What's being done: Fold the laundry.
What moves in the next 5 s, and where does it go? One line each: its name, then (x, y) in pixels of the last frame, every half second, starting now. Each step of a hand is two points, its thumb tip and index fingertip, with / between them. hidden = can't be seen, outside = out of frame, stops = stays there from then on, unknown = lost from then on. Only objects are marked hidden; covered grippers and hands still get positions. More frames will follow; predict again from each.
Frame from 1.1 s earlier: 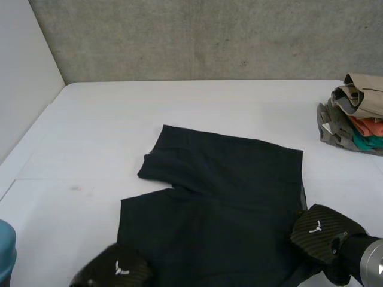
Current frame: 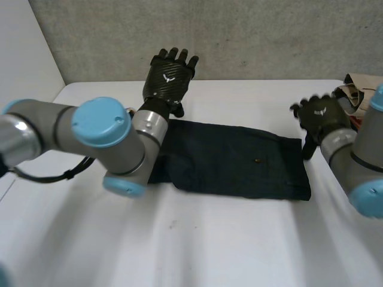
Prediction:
dark shorts: (227, 160) (233, 160) (235, 163) (232, 170) (230, 178) (227, 178) (224, 173) (250, 128) (351, 33) (371, 87) (373, 81)
left robot hand: (180, 114)/(195, 59) (169, 148)/(188, 95) (163, 145)/(177, 81) (179, 168)/(191, 115) (195, 191)/(206, 149) (212, 185)/(245, 129) (225, 174)/(280, 102) (224, 168)/(280, 92) (226, 136)/(281, 48) (229, 144)/(283, 60) (242, 142)/(300, 51)
right robot hand: (306, 157)/(293, 108) (306, 170)/(301, 149) (200, 188)/(199, 163) (226, 189)/(220, 157) (252, 190)/(242, 151) (242, 188)/(240, 155) (228, 179)/(233, 153) (229, 152)/(230, 126) outside outside outside

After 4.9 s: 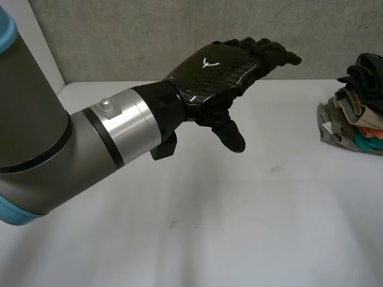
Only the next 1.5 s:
left robot hand: (240, 148)/(299, 60) (181, 105)/(206, 19) (53, 119)/(45, 58) (9, 197)/(22, 144)
right robot hand: outside outside (296, 84)/(289, 42) (274, 142)/(256, 102)

